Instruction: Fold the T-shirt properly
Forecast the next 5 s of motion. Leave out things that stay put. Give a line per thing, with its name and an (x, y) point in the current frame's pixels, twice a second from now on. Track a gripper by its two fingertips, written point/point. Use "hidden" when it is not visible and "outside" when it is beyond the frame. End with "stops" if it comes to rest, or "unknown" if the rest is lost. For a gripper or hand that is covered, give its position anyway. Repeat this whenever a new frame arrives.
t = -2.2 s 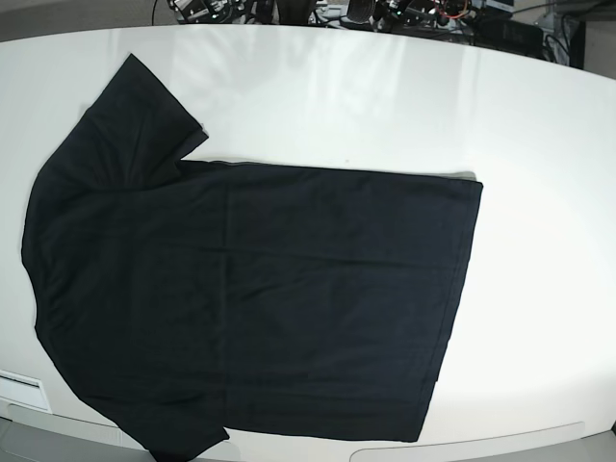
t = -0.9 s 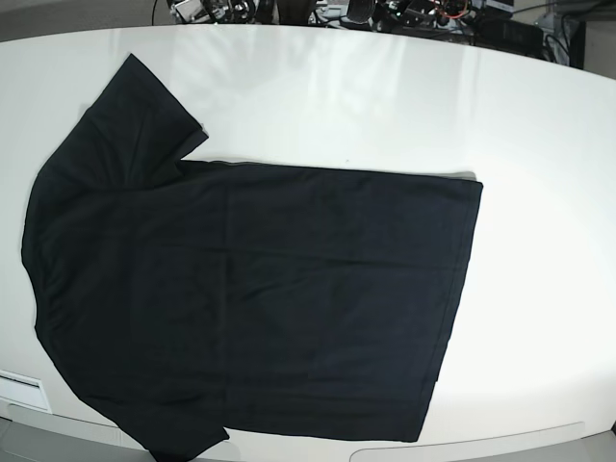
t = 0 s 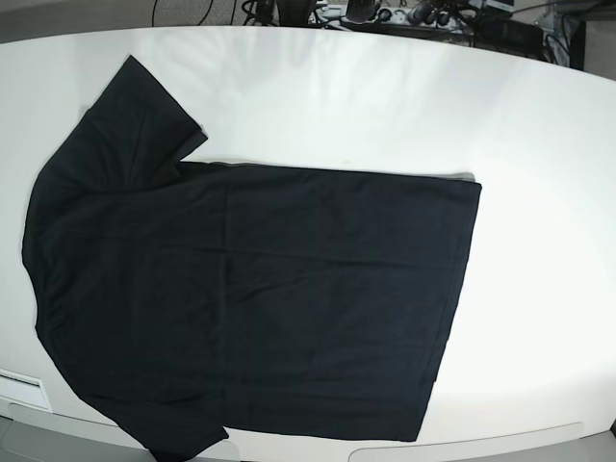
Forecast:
black T-shirt: (233, 282) (233, 282) (233, 282) (233, 282) (233, 282) (232, 283) (232, 283) (232, 284) (232, 286) (239, 254) (241, 213)
robot's left gripper: outside outside (504, 92)/(503, 92) (490, 145)/(490, 144) (470, 184)/(469, 151) (447, 193)/(448, 184) (447, 194)/(447, 191) (446, 194)/(446, 192) (447, 199)/(447, 197) (462, 178)/(462, 175) (472, 106)/(473, 104)
robot's right gripper: outside outside outside (128, 114)/(127, 115) (130, 119)/(129, 120) (129, 122)/(127, 123) (132, 126)/(98, 144) (121, 135)/(89, 149) (105, 144)/(103, 145) (93, 119)/(91, 121) (95, 57)/(92, 59)

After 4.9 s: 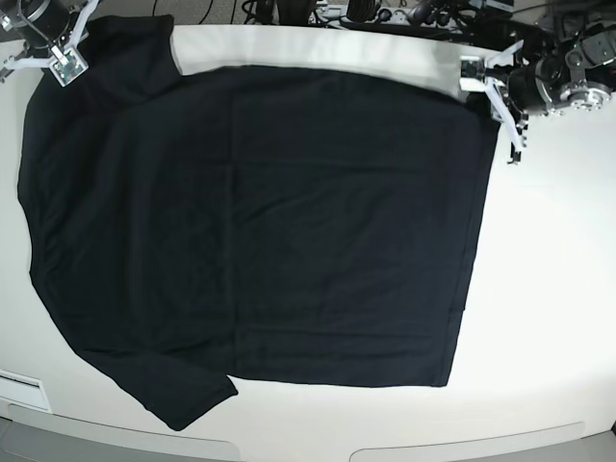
black T-shirt: (242, 217) (241, 197) (236, 243) (237, 258) (237, 258) (237, 258) (234, 259) (242, 213) (248, 167) (256, 163) (258, 164)
robot's left gripper: (468, 118)/(468, 115) (470, 115)/(470, 113) (460, 213)/(460, 210) (461, 252)/(461, 250) (452, 256)/(449, 246) (471, 265)/(471, 265) (415, 243)/(415, 243) (434, 186)/(434, 185) (445, 129)/(444, 129) (450, 170)/(450, 169) (516, 297)/(516, 297)
robot's right gripper: (95, 70)/(92, 72) (70, 63)/(68, 65) (57, 170)/(54, 172) (81, 203)/(79, 205) (80, 223)/(60, 233) (70, 230)/(68, 230) (104, 185)/(103, 186) (101, 140)/(100, 141) (97, 88)/(95, 89) (68, 141)/(67, 142) (66, 146)/(64, 146)

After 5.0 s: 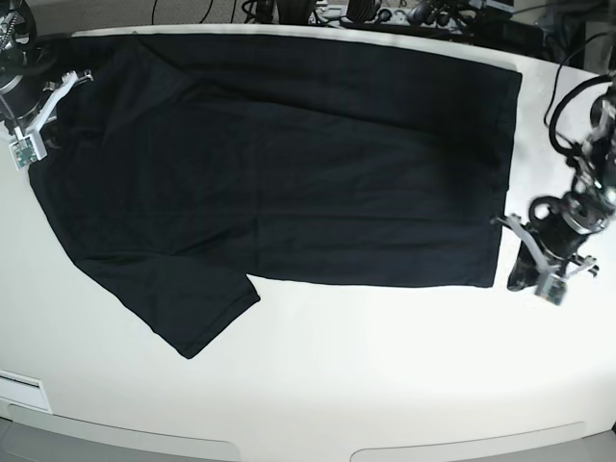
black T-shirt: (258, 164) (258, 164) (258, 164) (258, 164) (258, 164) (260, 164) (262, 166) (269, 166) (270, 152) (264, 133) (264, 124)
robot's left gripper: (516, 297)/(516, 297) (508, 275)/(489, 278) (460, 261)/(458, 261) (459, 260)/(457, 260) (459, 259)/(457, 259) (457, 260)/(456, 260) (466, 296)/(464, 296) (454, 299)/(452, 299) (476, 283)/(475, 282) (489, 204)/(488, 202) (496, 187)/(495, 184)
robot's right gripper: (66, 146)/(64, 146) (64, 152)/(63, 153) (74, 173)/(54, 181) (75, 277)/(55, 276) (102, 307)/(88, 299) (145, 301)/(139, 298) (131, 318)/(130, 318) (113, 252)/(111, 253) (83, 210)/(81, 211) (84, 191)/(83, 192) (88, 161)/(87, 163)

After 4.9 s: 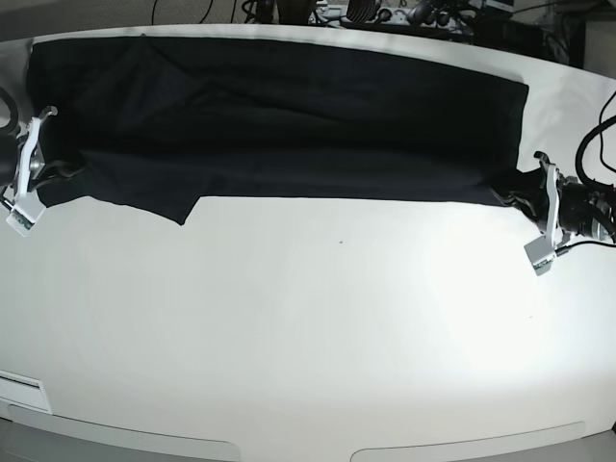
black T-shirt: (264, 125) (265, 117) (265, 117) (265, 117) (249, 128) (220, 140) (192, 134) (196, 135) (220, 143) (243, 150) (258, 156)
robot's left gripper: (497, 197)/(496, 194) (492, 144)/(491, 142) (509, 173)/(496, 149) (509, 179)/(495, 155) (527, 229)/(511, 209) (535, 200)/(517, 188) (486, 174)/(469, 168) (437, 168)/(421, 163) (411, 174)/(409, 173) (465, 193)/(462, 192) (475, 202)/(473, 202)
robot's right gripper: (87, 171)/(86, 172) (84, 146)/(82, 148) (94, 150)/(74, 181) (137, 154)/(136, 155) (136, 143)/(135, 144) (74, 154)/(72, 154) (78, 164)/(50, 164) (81, 157)/(52, 158) (83, 162)/(54, 164) (93, 178)/(92, 179) (101, 161)/(99, 161)

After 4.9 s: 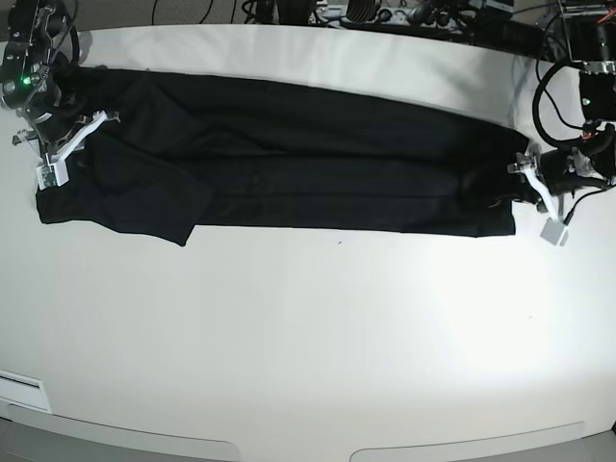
black T-shirt: (262, 156) (244, 157) (225, 156) (218, 155) (220, 154) (222, 153) (238, 155) (251, 158) (231, 163) (174, 173) (156, 178)
robot's left gripper: (484, 201)/(482, 200) (435, 206)/(434, 204) (350, 185)/(348, 182) (314, 183)/(300, 159) (336, 202)/(336, 201) (320, 178)/(319, 178) (353, 184)/(353, 183) (374, 188)/(373, 188) (373, 188)/(372, 188) (388, 239)/(381, 232) (401, 209)/(391, 200)
robot's right gripper: (99, 164)/(97, 164) (107, 158)/(106, 158) (111, 154)/(110, 154) (122, 150)/(102, 155) (123, 153)/(103, 158) (129, 169)/(108, 176) (54, 188)/(25, 186) (104, 157)/(84, 155) (165, 141)/(150, 146) (131, 156)/(127, 158) (81, 215)/(76, 217)

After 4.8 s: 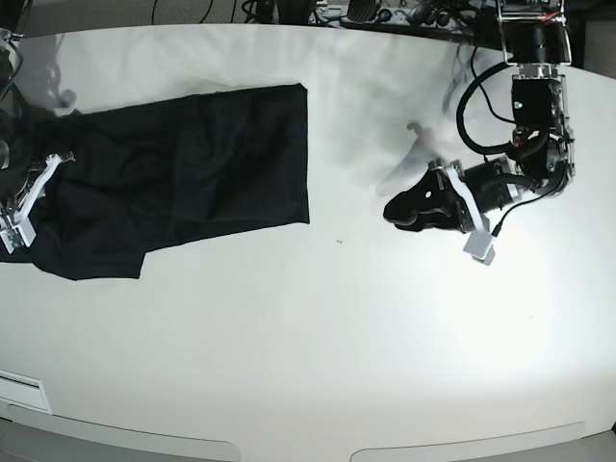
black T-shirt: (141, 180) (179, 176) (218, 172) (231, 170) (239, 167) (247, 165) (258, 162) (266, 163) (258, 182) (255, 199) (271, 205)
robot's left gripper: (405, 234)/(394, 225) (399, 199)/(389, 191) (396, 198)/(385, 190) (401, 205)/(390, 196) (404, 207)/(393, 199) (404, 208)/(393, 199) (399, 205)/(398, 205) (311, 135)/(311, 134) (244, 107)/(244, 107) (319, 186)/(319, 185) (360, 279)/(360, 279)
robot's right gripper: (59, 199)/(54, 201) (146, 202)/(142, 205) (204, 195)/(200, 199) (290, 147)/(260, 191) (344, 101)/(324, 152) (378, 89)/(364, 145) (319, 228)/(282, 263) (270, 270)/(269, 271) (258, 259)/(257, 260) (211, 203)/(210, 204) (186, 217)/(184, 217)

